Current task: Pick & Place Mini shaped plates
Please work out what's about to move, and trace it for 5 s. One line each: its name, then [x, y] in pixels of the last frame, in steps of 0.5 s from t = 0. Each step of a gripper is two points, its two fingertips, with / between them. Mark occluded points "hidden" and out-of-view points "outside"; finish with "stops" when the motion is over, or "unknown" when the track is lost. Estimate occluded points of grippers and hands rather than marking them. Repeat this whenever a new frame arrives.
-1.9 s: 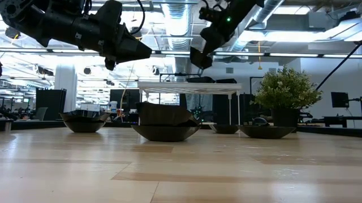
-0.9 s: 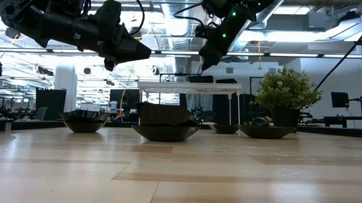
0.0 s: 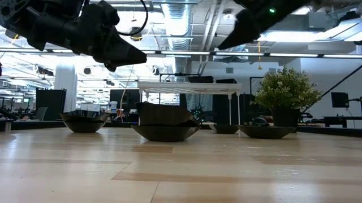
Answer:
black mini shaped plate: [165, 116] [165, 116] [165, 116] [165, 116] [165, 116] [165, 116] [165, 116] [165, 116] [164, 116] [164, 117] [169, 107]
robot's left gripper: [145, 89]/[144, 87] [140, 93]/[136, 94] [159, 112]/[154, 113] [147, 132]/[139, 135] [150, 124]/[142, 128] [161, 129]/[152, 133] [155, 139]/[147, 142] [151, 146]/[143, 148] [150, 146]/[144, 148] [149, 146]/[147, 147] [153, 137]/[153, 138]
robot's right gripper: [219, 49]/[220, 48] [229, 58]/[229, 58] [231, 60]/[231, 59] [232, 60]/[231, 60] [233, 61]/[232, 60] [235, 63]/[234, 63] stops

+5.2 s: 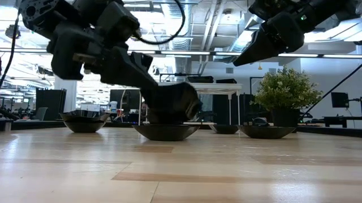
black mini shaped plate: [171, 103] [174, 55] [186, 31] [200, 51] [201, 63] [201, 73] [201, 77] [200, 80] stops
robot's left gripper: [154, 127]/[154, 127] [165, 76]/[165, 76] [179, 47]/[179, 47] [194, 68]/[194, 68] [194, 81]/[194, 81] [193, 82]/[193, 83] [188, 86]/[189, 87] [187, 67]/[188, 69] [160, 95]/[158, 97] [164, 119]/[162, 121] [163, 129]/[161, 131]
robot's right gripper: [235, 64]/[235, 63] [235, 63]/[234, 63] [235, 64]/[234, 63] [239, 70]/[238, 69] [240, 71]/[239, 70] [241, 72]/[239, 71] [241, 72]/[239, 71] [241, 73]/[240, 71] [241, 73]/[240, 72] stops

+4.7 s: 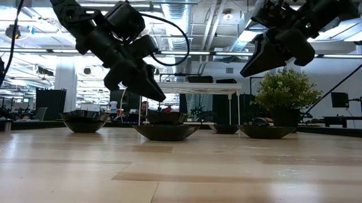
black mini shaped plate: [167, 120] [167, 120] [167, 120] [166, 120] [165, 120] [165, 114] [171, 100] [175, 92] stops
robot's left gripper: [163, 126]/[161, 128] [162, 130]/[161, 133] [161, 140]/[159, 143] [162, 142]/[161, 145] [163, 142]/[162, 142] [164, 136]/[164, 136] [168, 125]/[168, 125] [171, 117]/[171, 117] stops
robot's right gripper: [243, 75]/[242, 74] [243, 75]/[242, 74] [243, 75]/[242, 74] [243, 75]/[242, 74] [243, 75]/[242, 74] [243, 75]/[242, 74] [225, 61]/[226, 62] [198, 61]/[200, 62] [183, 80]/[184, 79] [181, 76]/[181, 75] [183, 79]/[183, 77]

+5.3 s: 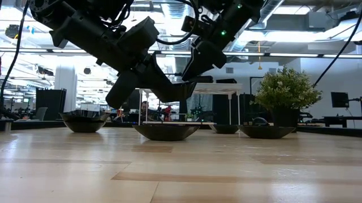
black mini shaped plate: [175, 92] [174, 91] [173, 90] [174, 89] [177, 84] [178, 76] [185, 62] [202, 58] [202, 68] [200, 77] [200, 79]
robot's left gripper: [170, 119]/[170, 119] [170, 117]/[170, 117] [169, 115]/[169, 115] [170, 114]/[170, 114] [171, 111]/[171, 113] [166, 74]/[168, 77] [140, 56]/[141, 57] [135, 53]/[137, 52] [136, 52]/[137, 52] [136, 52]/[137, 52] [135, 60]/[136, 60]
robot's right gripper: [183, 80]/[183, 77] [185, 82]/[185, 80] [184, 81]/[184, 81] [184, 81]/[184, 81] [182, 70]/[182, 70] [185, 67]/[185, 67] [193, 42]/[193, 42] [210, 50]/[210, 50] [208, 64]/[208, 64] [208, 64]/[209, 64] [209, 50]/[211, 52]

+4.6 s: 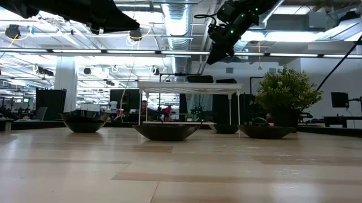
robot's left gripper: [136, 52]/[137, 52] [133, 67]/[134, 67] [109, 109]/[108, 111] [100, 121]/[97, 124] [91, 133]/[88, 138] [92, 133]/[92, 137] [108, 121]/[107, 121] [115, 95]/[111, 99] [111, 130]/[110, 136] [106, 127]/[109, 127] [98, 133]/[98, 135]
robot's right gripper: [207, 63]/[209, 64] [208, 48]/[209, 50] [212, 41]/[212, 43] [231, 44]/[228, 47] [231, 51]/[228, 54] [231, 51]/[228, 54] [231, 52]/[228, 54] [233, 56]/[230, 58] [234, 57]/[231, 59] stops

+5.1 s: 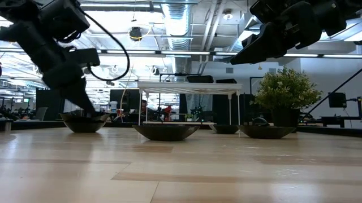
black mini shaped plate: [85, 119] [85, 119] [82, 119] [79, 120] [84, 114] [99, 95] [112, 80] [118, 85] [125, 89] [131, 93] [131, 92]
robot's left gripper: [95, 136]/[95, 139] [88, 143]/[87, 147] [88, 144]/[87, 146] [90, 143]/[89, 144] [93, 138]/[93, 138] [100, 126]/[100, 126] [121, 91]/[121, 91] [127, 106]/[127, 107] [132, 125]/[132, 125] [132, 121]/[131, 122] [132, 120]/[132, 120]
robot's right gripper: [235, 59]/[232, 61] [235, 59]/[232, 61] [235, 59]/[232, 61] [235, 59]/[232, 61] [235, 59]/[232, 61] [235, 59]/[232, 61] [221, 47]/[220, 49] [185, 60]/[186, 61] [153, 63]/[154, 63] [148, 68]/[149, 69] [146, 75]/[147, 77]

